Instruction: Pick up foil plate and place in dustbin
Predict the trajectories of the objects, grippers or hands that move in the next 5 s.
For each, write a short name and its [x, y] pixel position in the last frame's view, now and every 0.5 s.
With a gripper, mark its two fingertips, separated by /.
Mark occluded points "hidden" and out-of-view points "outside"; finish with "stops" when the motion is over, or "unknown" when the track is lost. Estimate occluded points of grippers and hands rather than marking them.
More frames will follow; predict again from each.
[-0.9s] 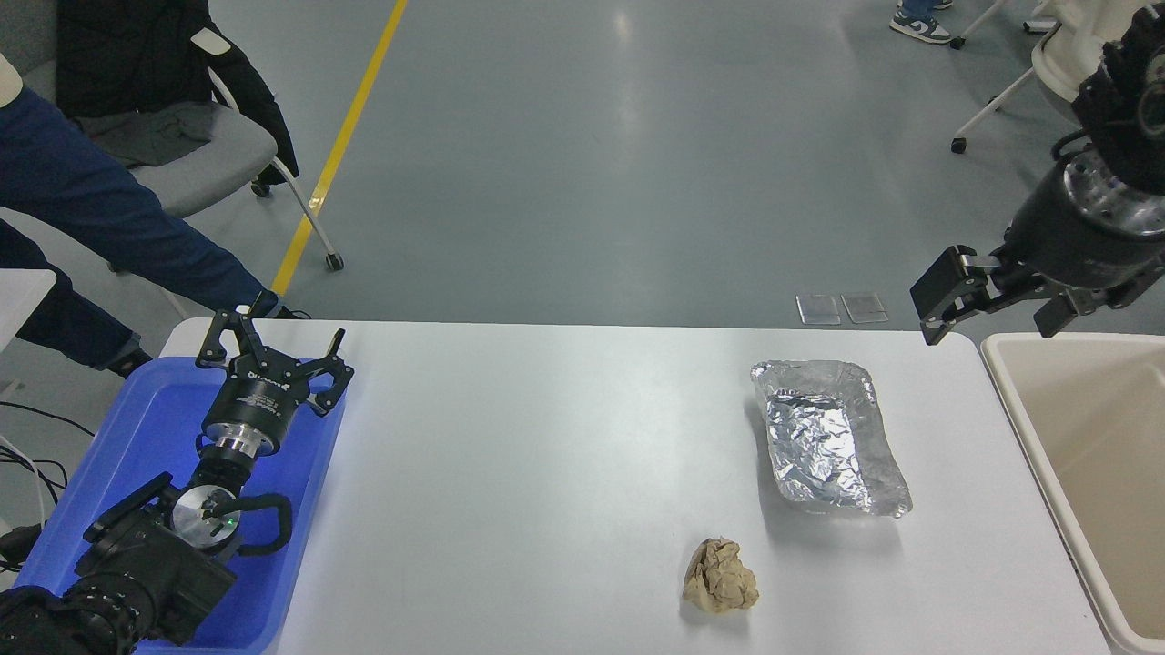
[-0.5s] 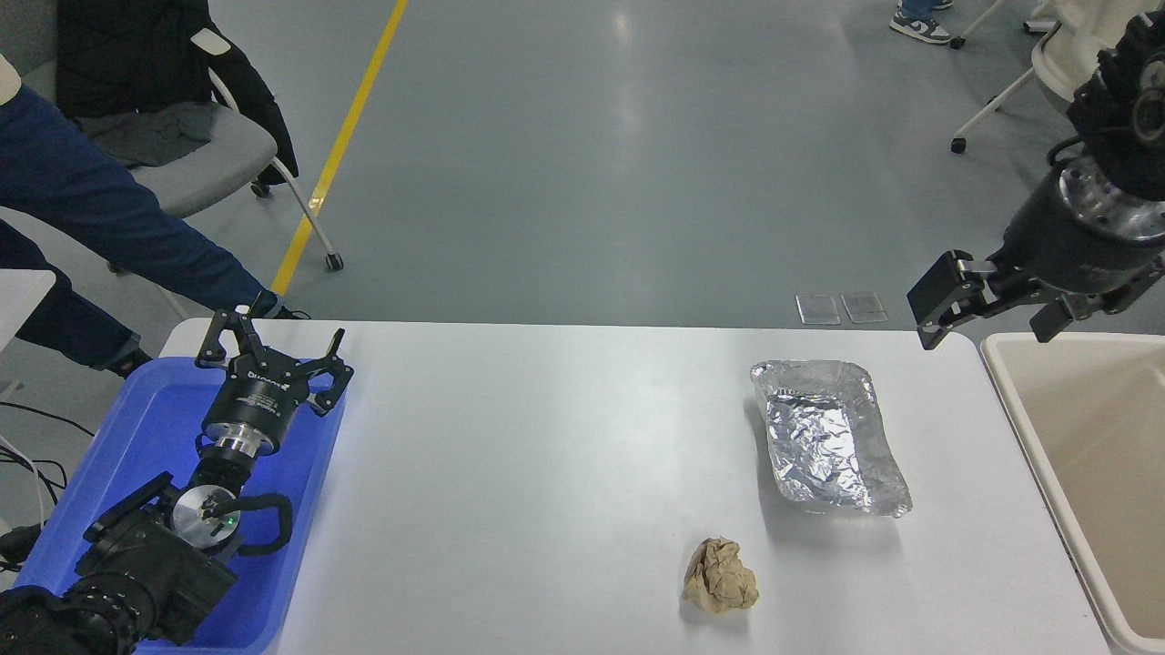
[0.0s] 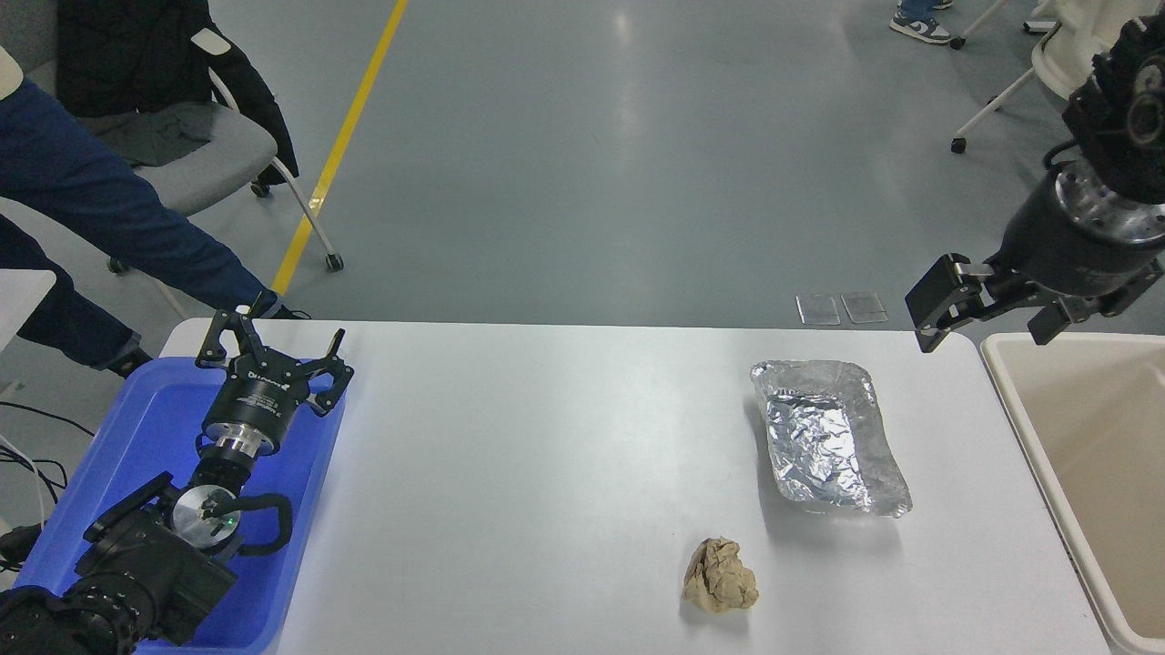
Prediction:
silver foil tray: [828, 437] [828, 437] [828, 437] [828, 437] [828, 437] [828, 437] [828, 433] [836, 431] [883, 427] [938, 395] [972, 328]
robot's right gripper: [929, 339]/[1036, 332] [938, 348]/[1044, 344] [920, 351]/[1019, 351] [876, 391]/[955, 390] [858, 429]/[928, 427] [870, 440]/[903, 440] [874, 441]/[874, 441] [875, 441]/[875, 441] [936, 423]/[936, 423] [1003, 397]/[1003, 397] [1027, 305]/[1027, 305]

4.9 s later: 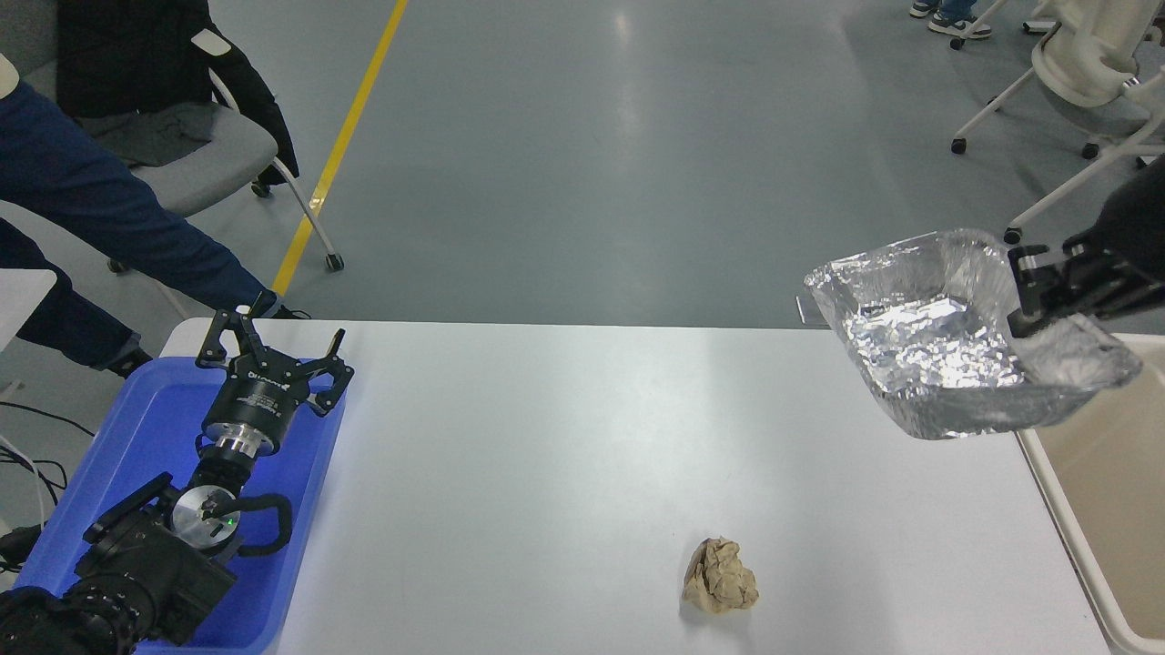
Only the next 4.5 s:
silver foil tray: [963, 335] [1010, 299] [1119, 324] [1163, 364] [1163, 411] [1163, 438] [1158, 494] hidden hidden hidden
robot's right gripper: [1023, 316]/[1023, 316] [1086, 298]/[1086, 298] outside outside outside outside outside outside [1101, 395]/outside [957, 408]/[1051, 421]

